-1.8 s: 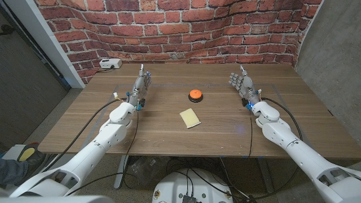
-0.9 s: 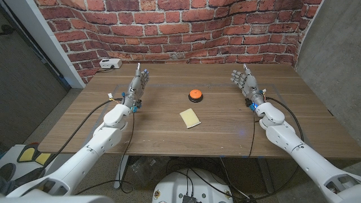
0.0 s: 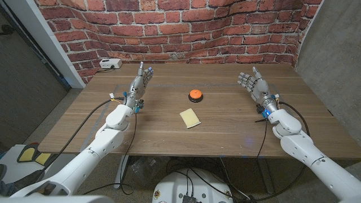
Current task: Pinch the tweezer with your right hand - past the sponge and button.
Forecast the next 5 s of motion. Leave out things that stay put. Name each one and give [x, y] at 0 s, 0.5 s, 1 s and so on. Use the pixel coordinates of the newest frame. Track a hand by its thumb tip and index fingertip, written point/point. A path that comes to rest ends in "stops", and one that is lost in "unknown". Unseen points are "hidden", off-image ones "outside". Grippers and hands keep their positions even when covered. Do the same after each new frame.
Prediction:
left robot hand: [142, 62]/[151, 68] [142, 64]/[151, 71] [142, 66]/[151, 72] [143, 66]/[152, 72] [143, 65]/[151, 71] [142, 63]/[149, 69] [139, 62]/[147, 67] [137, 62]/[145, 67] stops
right robot hand: [254, 67]/[241, 73] [261, 69]/[247, 75] [269, 72]/[255, 77] [275, 75]/[262, 80] [279, 79]/[267, 82] [275, 83]/[271, 84] [272, 87]/[272, 84] [270, 91]/[272, 83] [266, 95]/[271, 83] [264, 99]/[268, 86] [263, 102]/[265, 90]

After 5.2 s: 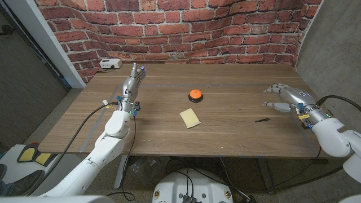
right robot hand: [263, 103]/[263, 91] [265, 106]/[263, 95] [265, 110]/[263, 100] [266, 114]/[262, 105] [266, 117]/[262, 108] [265, 120]/[262, 112] [265, 121]/[262, 114] [265, 122]/[262, 116] stops

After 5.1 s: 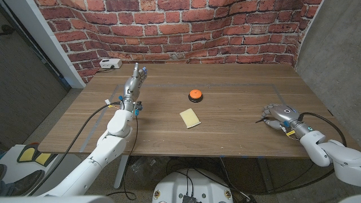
black tweezers: [262, 120] [261, 119] [260, 118] [260, 117] [260, 116] [262, 112] [262, 107] [263, 104] [263, 101] stops
right robot hand: [264, 120]/[262, 117] [263, 119]/[262, 117] [261, 119]/[261, 116] [261, 118]/[261, 115] [262, 116]/[262, 114] [263, 112]/[263, 110] [264, 108]/[264, 106] [264, 104]/[264, 102] [264, 102]/[264, 100] stops

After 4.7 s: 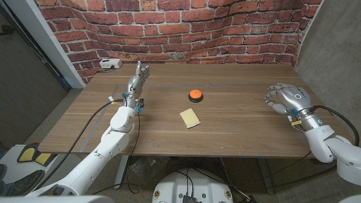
black tweezers: [263, 100] [264, 99] [265, 98] [265, 98] [266, 98] [265, 98] [265, 98] [265, 99] [266, 103] [263, 115] [261, 121]
right robot hand: [265, 101]/[265, 99] [265, 100]/[265, 98] [266, 99]/[266, 97] [266, 99]/[266, 96] [267, 99]/[267, 96] [266, 99]/[267, 96] [266, 99]/[266, 96] [266, 100]/[267, 98] [267, 104]/[267, 101] [268, 109]/[269, 107] [267, 114]/[269, 112]

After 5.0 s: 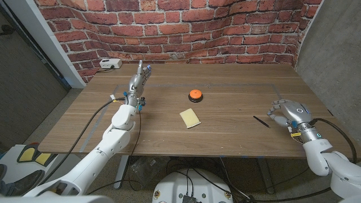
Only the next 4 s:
right robot hand: [267, 114]/[269, 112] [267, 113]/[269, 107] [264, 107]/[267, 100] [259, 97]/[261, 94] [254, 88]/[255, 87] [250, 80]/[252, 79] [248, 73]/[247, 74] [248, 67]/[244, 70] [250, 63]/[243, 68]

